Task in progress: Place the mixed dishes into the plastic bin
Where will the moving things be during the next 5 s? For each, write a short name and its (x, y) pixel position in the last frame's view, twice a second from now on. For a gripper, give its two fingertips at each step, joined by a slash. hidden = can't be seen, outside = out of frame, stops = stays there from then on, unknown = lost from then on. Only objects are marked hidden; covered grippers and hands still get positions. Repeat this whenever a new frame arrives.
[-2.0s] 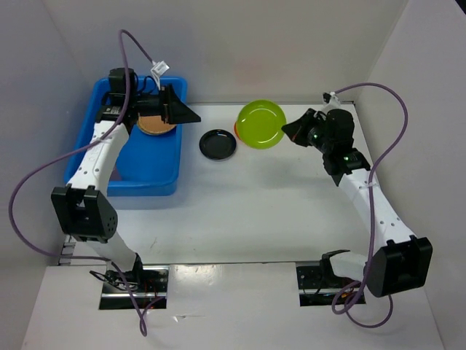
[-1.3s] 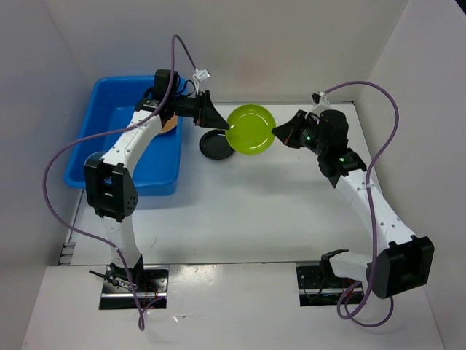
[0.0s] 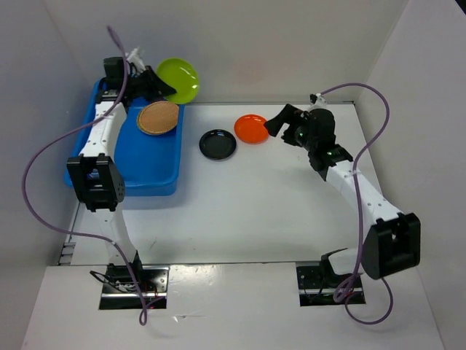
green plate: (177, 81) (152, 93) (155, 110) (157, 116) stops
orange plate: (252, 128) (252, 128) (252, 128) (252, 128) (252, 128) (252, 130) (252, 120) (250, 106) (243, 113) (239, 115) (188, 102)
robot's left gripper: (176, 92)/(176, 91) (154, 102)/(154, 101) (155, 124)/(158, 118) (150, 130)/(160, 114) (131, 115)/(150, 102) (128, 100)/(149, 89) (184, 109)/(197, 107) (213, 117)/(220, 117) (224, 121)/(230, 122) (233, 125)/(234, 125) (220, 115)/(221, 115)
robot's right gripper: (265, 124)/(283, 131) (265, 134)/(280, 145) (264, 137)/(278, 148) (262, 134)/(276, 146) (262, 132)/(273, 140) (263, 136)/(263, 136) (274, 133)/(274, 133) (269, 108)/(269, 108) (264, 115)/(264, 115) (259, 119)/(259, 119) (247, 120)/(261, 125)

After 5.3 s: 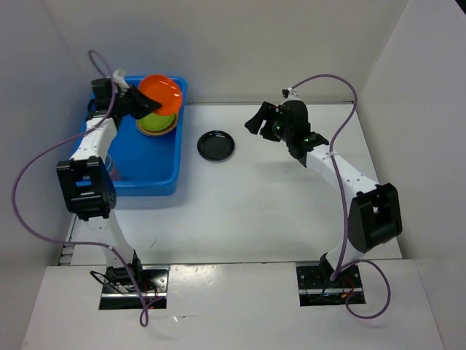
orange plate: (160, 95) (147, 101) (152, 110) (154, 118) stops
black plate: (216, 145) (216, 145) (216, 145) (216, 145) (216, 145) (216, 145) (213, 148) (220, 145) (224, 119) (217, 120) (215, 121)
robot's left gripper: (161, 105)/(162, 105) (148, 112)/(149, 111) (152, 121)/(152, 119) (152, 131)/(161, 113) (138, 122)/(151, 106) (136, 133)/(152, 118) (143, 120)/(159, 107) (160, 101)/(172, 95) (188, 117)/(194, 114) (206, 121)/(212, 118) (210, 121)/(210, 121)
robot's right gripper: (245, 125)/(260, 130) (233, 145)/(247, 149) (231, 143)/(245, 147) (228, 145)/(242, 149) (226, 145)/(240, 149) (226, 145)/(240, 148) (231, 149)/(232, 149) (236, 145)/(236, 145) (245, 112)/(245, 112) (239, 117)/(239, 117) (237, 119)/(237, 119)

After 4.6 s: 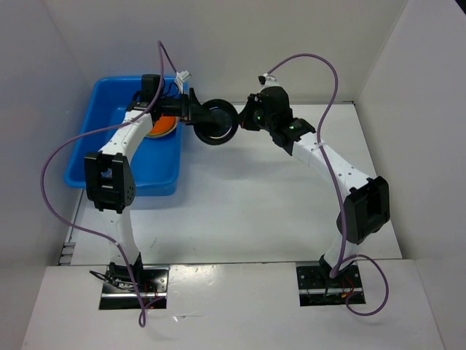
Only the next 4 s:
black plate: (216, 122) (214, 121) (166, 99) (149, 101) (152, 109) (154, 115) stops
robot's left gripper: (209, 122)/(214, 120) (210, 122)/(210, 122) (151, 102)/(151, 101) (145, 109)/(145, 108) (148, 116)/(149, 114) (141, 129)/(153, 114) (116, 105)/(135, 92) (114, 114)/(139, 112) (121, 152)/(147, 153)
robot's right gripper: (237, 118)/(237, 118) (235, 119)/(238, 120) (236, 122)/(258, 126) (245, 134)/(267, 140) (251, 133)/(273, 140) (250, 134)/(271, 141) (250, 134)/(272, 141) (264, 134)/(286, 142) (277, 143)/(299, 152)

